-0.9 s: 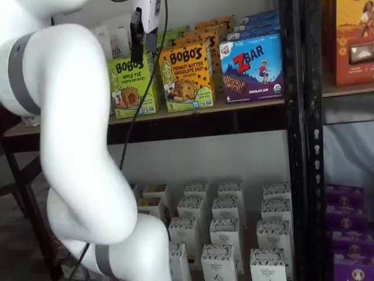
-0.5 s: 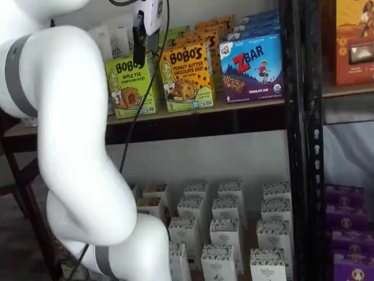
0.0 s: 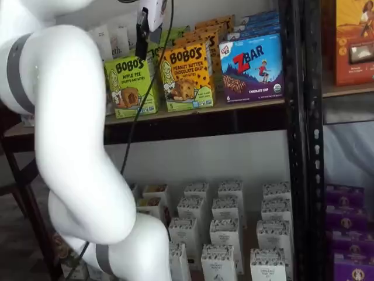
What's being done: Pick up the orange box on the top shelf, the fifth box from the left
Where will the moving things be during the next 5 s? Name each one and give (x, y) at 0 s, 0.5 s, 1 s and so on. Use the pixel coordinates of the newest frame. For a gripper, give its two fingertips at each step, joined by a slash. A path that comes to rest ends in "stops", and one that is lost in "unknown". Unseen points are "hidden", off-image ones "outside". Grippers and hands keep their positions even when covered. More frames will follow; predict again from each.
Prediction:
gripper: (142, 56)/(155, 42) (156, 52)/(168, 32) (168, 58)/(178, 36) (174, 64)/(184, 42) (174, 63)/(184, 42) (176, 65)/(184, 47) (175, 68)/(184, 53) (173, 70)/(182, 55) (175, 74)/(183, 57) (176, 75)/(184, 58) (177, 73)/(183, 60)

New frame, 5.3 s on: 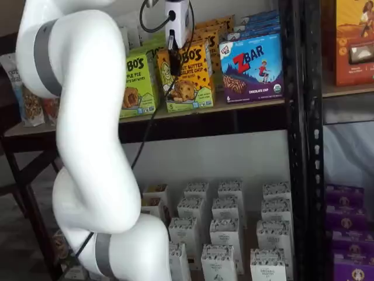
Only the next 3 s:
orange Bobo's peanut butter chocolate chip box: (186, 76) (186, 76) (185, 76) (183, 73) (179, 72) (174, 75) (170, 81)
gripper: (177, 72)/(183, 61) (178, 72)/(183, 61) (178, 71)/(182, 63) (175, 67)/(179, 59) (170, 65)/(175, 58) (165, 67)/(170, 61) (159, 74)/(165, 67)

